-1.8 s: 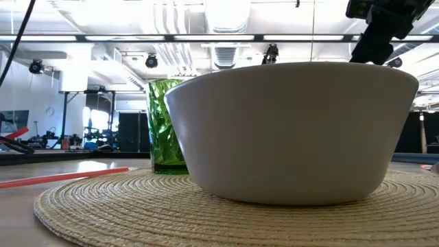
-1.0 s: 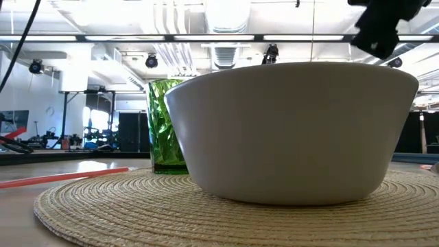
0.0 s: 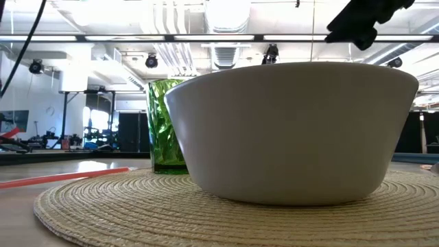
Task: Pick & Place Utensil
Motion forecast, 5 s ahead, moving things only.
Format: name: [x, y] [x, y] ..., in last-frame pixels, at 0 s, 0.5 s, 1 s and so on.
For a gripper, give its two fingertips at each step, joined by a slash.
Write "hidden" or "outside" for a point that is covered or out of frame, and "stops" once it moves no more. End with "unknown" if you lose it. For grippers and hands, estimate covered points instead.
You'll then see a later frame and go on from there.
robot's left gripper: outside outside outside outside outside [163, 0]/outside [158, 7]/outside [158, 10]/[158, 2] [158, 10]/[158, 3] [157, 16]/[157, 9] [157, 18]/[157, 9]
robot's right gripper: [328, 31]/[326, 40] [312, 42]/[313, 48] [297, 70]/[301, 73] [282, 65]/[290, 69] [279, 97]/[286, 100] [281, 120]/[290, 121] [285, 149]/[294, 147] [287, 166]/[296, 162] [291, 167]/[295, 166] [294, 163]/[294, 163] [294, 117]/[294, 117]

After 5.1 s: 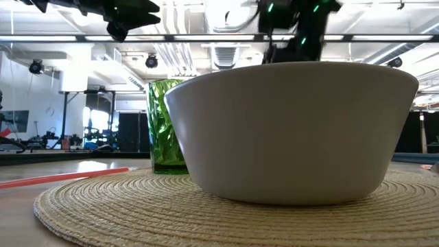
fork with blue handle: hidden hidden hidden hidden [276, 30] [259, 56] [242, 81] [225, 107] [228, 114] [230, 118] [230, 119]
robot's left gripper: [158, 19]/[158, 9] [162, 20]/[161, 9] [155, 6]/outside outside outside outside outside stops
robot's right gripper: [296, 108]/[297, 108] [309, 75]/[309, 75] [297, 29]/[297, 29] outside [236, 1]/[236, 1] [229, 74]/[229, 74] [240, 114]/[240, 114] [247, 131]/[247, 131] [250, 137]/[250, 137] stops

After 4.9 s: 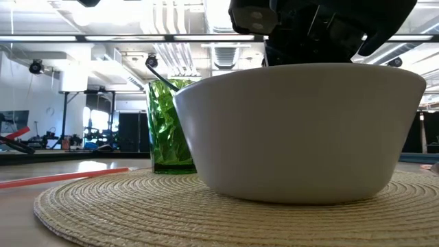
fork with blue handle: [230, 118] [230, 123] [230, 127] stops
robot's left gripper: outside outside outside outside outside [6, 30]/outside outside [2, 114]/outside [0, 145]/outside [26, 151]/[26, 143] [31, 182]/[32, 183]
robot's right gripper: [251, 138]/[251, 138] [251, 138]/[252, 138] [254, 115]/[256, 119] [288, 54]/[285, 63] [305, 8]/[304, 17] [320, 10]/[319, 18] [323, 14]/[322, 21] [324, 16]/[323, 23] [330, 34]/[329, 40] [329, 31]/[328, 37] [329, 31]/[328, 37]

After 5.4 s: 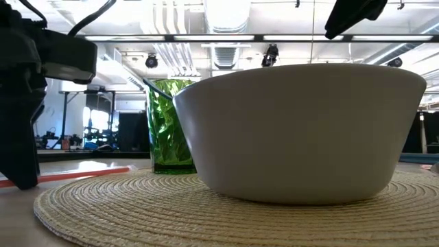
red straw: [60, 177] [63, 177] [53, 86] [35, 8] [83, 4] [146, 9] [174, 13] [180, 30] [191, 57] [197, 79] [194, 91]
robot's left gripper: [26, 188]/[26, 190] [19, 181]/[19, 181] [30, 99]/[30, 99] outside outside outside outside [187, 7]/[187, 7] [205, 42]/[205, 42] [207, 57]/[207, 57] [206, 70]/[206, 70]
robot's right gripper: [328, 31]/[328, 37] [335, 31]/[335, 37] [353, 24]/[351, 29] [360, 21]/[358, 26] stops

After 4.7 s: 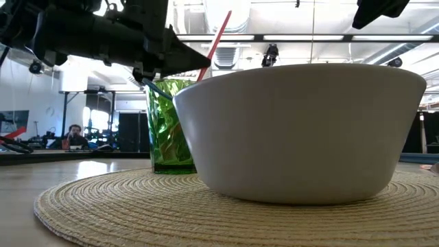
red straw: [197, 84] [193, 93] [193, 93] [197, 94] stops
robot's left gripper: [207, 61]/[207, 61] [206, 70]/[206, 70] [206, 70]/[206, 70] [203, 70]/[208, 65] [198, 49]/[203, 41] [179, 12]/[181, 1] outside outside outside outside outside
robot's right gripper: [358, 23]/[357, 27] [358, 23]/[357, 27] [358, 23]/[357, 27] [358, 24]/[357, 27] [359, 24]/[358, 27] [382, 32]/[382, 34] [421, 60]/[423, 62] outside [421, 104]/outside [410, 129]/outside [428, 152]/outside

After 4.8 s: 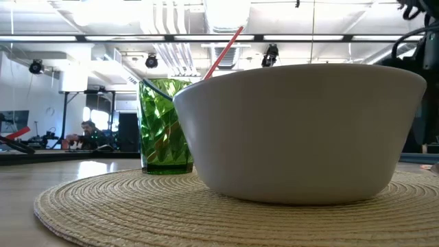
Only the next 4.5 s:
spoon with pink handle: [434, 168] [434, 168] [434, 168] [432, 168] [428, 166] [420, 152] [409, 104] [385, 25] hidden hidden
robot's right gripper: [423, 143]/outside [429, 162]/outside [434, 175]/outside outside outside [436, 159]/[437, 159] [380, 111]/[380, 112] [374, 40]/[374, 40] outside outside

